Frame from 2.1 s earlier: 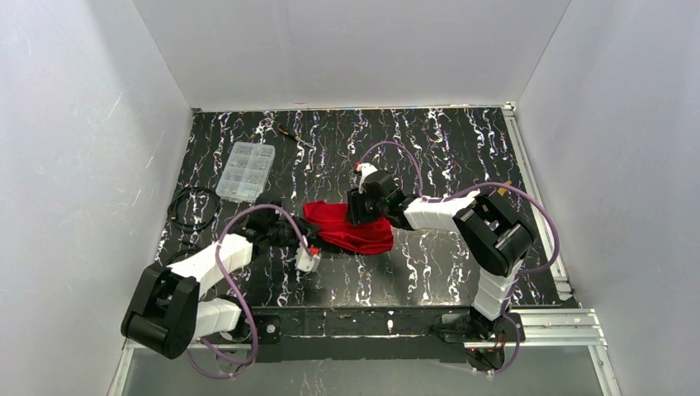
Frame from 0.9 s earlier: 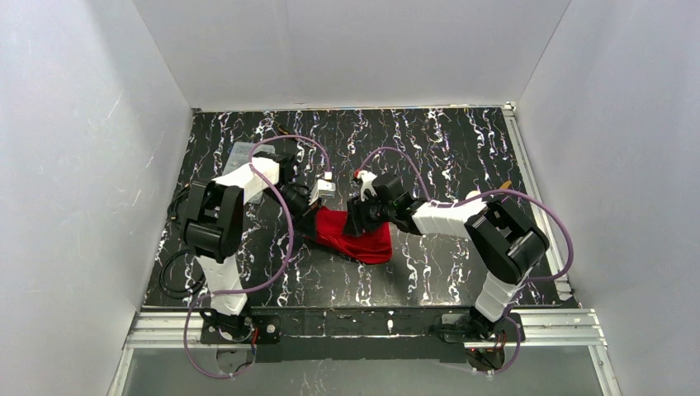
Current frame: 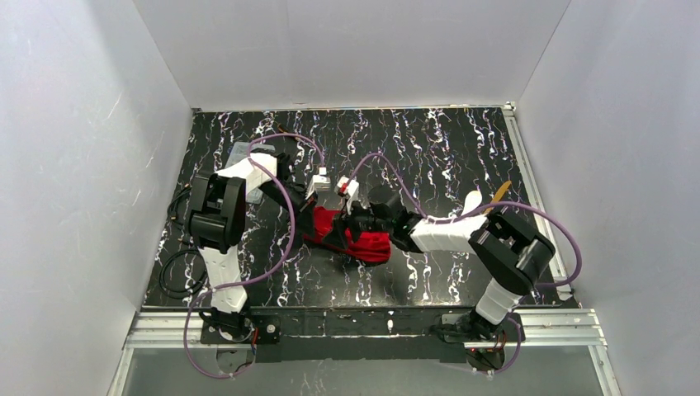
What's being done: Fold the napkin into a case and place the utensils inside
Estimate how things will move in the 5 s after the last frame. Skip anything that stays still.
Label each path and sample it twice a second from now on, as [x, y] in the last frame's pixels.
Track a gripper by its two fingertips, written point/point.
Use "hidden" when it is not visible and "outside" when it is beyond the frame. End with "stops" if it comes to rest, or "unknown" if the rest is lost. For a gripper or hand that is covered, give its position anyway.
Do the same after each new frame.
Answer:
left gripper: [312, 232]/[306, 233] [310, 231]/[304, 232] [308, 224]/[303, 225] [303, 207]/[299, 208] [307, 218]/[302, 218] [306, 218]/[302, 218] [306, 217]/[302, 217] [307, 218]/[303, 218] [304, 218]/[300, 218] [308, 226]/[303, 226] [312, 225]/[307, 225]
right gripper: [326, 237]/[343, 247] [328, 235]/[340, 244] [329, 234]/[341, 243] [332, 234]/[343, 242] [331, 227]/[345, 233] [332, 225]/[345, 229] [330, 224]/[341, 225] [329, 223]/[340, 221] [328, 222]/[338, 218] [328, 229]/[338, 226] [328, 229]/[338, 225]

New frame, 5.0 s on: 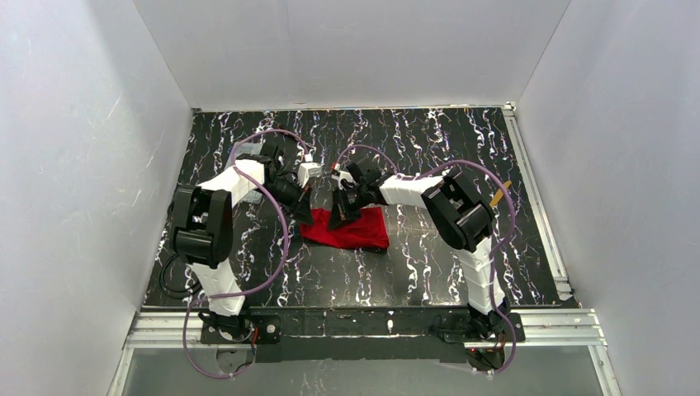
red napkin: [346, 228] [346, 223] [346, 219] [344, 215] [342, 214] [341, 214] [340, 214] [338, 213] stops
left gripper: [313, 225]/[307, 225] [310, 228]/[305, 228] [309, 229]/[304, 229] [309, 231]/[303, 231] [305, 233]/[300, 233] [308, 221]/[302, 221] [307, 220]/[302, 221] [305, 217]/[300, 218] [304, 215]/[299, 217] stops
right gripper: [328, 229]/[338, 225] [328, 223]/[337, 220] [327, 221]/[335, 218] [325, 219]/[334, 216] [325, 219]/[334, 216] [325, 219]/[334, 216] [323, 218]/[332, 215] [322, 217]/[330, 214] stops

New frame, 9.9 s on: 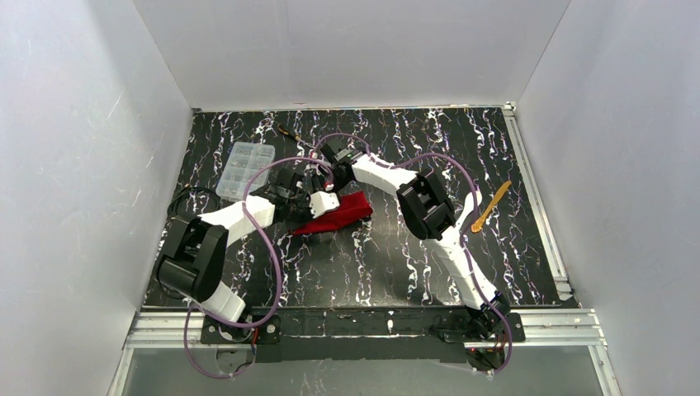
right gripper: [313, 211]/[320, 210] [331, 199]/[341, 203] [351, 200]/[361, 205] [365, 210]/[372, 214] [361, 213]/[369, 216] [360, 209]/[367, 212] [361, 203]/[367, 206] [364, 199]/[369, 201] [366, 196]/[372, 198] [361, 189]/[366, 191] [354, 182]/[360, 185]

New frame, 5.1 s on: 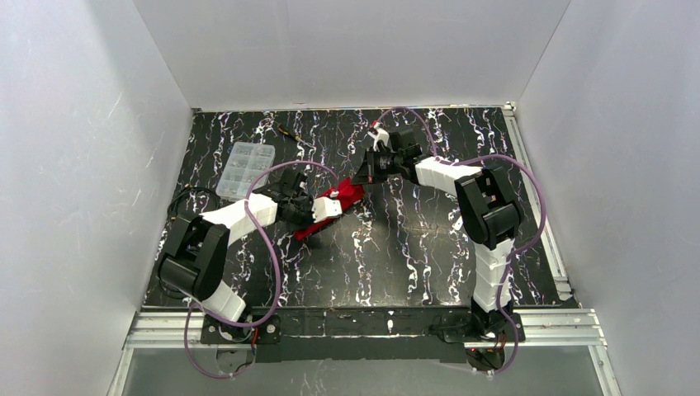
right gripper: [353, 180]/[359, 184] [350, 182]/[355, 186] [350, 186]/[356, 190] [348, 185]/[353, 188] [343, 183]/[349, 186] [341, 179]/[348, 184] [361, 169]/[372, 181] [346, 181]/[355, 192] [331, 192]/[345, 201] stops

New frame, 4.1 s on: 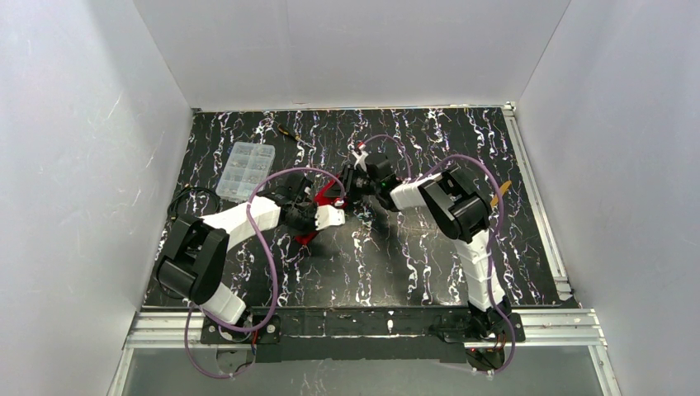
left gripper: [306, 233]/[301, 234] [304, 227]/[296, 230] [302, 221]/[292, 226] [300, 216]/[288, 222] [308, 215]/[289, 224] [316, 215]/[291, 226] [324, 214]/[292, 229] [333, 225]/[300, 241] [341, 236]/[309, 254] stops

